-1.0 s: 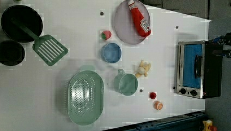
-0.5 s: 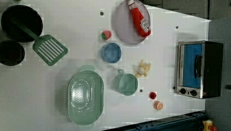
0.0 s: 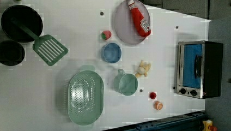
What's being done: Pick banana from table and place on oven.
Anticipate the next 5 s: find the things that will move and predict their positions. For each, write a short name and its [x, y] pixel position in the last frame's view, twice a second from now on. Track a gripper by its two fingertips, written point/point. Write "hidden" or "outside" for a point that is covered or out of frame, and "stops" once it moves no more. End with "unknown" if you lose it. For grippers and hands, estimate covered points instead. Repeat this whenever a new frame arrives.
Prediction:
peeled plush banana: [143, 69] [143, 69] [143, 69] [143, 69] [143, 69] [147, 66] [160, 61] [205, 60] [228, 64] [225, 67] [223, 69]
black two-finger gripper: outside [180, 71]/[189, 85] [160, 65]/[169, 77] [143, 69]/[153, 80] [135, 73]/[142, 79] [139, 70]/[143, 74] [153, 65]/[157, 69] [197, 65]/[201, 69] [224, 66]/[228, 70] [220, 69]/[225, 73] [217, 72]/[221, 75]

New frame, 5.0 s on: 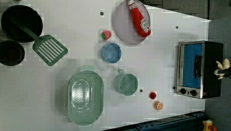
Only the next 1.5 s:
peeled plush banana: [223, 69] [219, 73] stops
black two-finger gripper: [217, 72]/[221, 76] [218, 69]/[225, 75] [225, 66]/[230, 75] outside

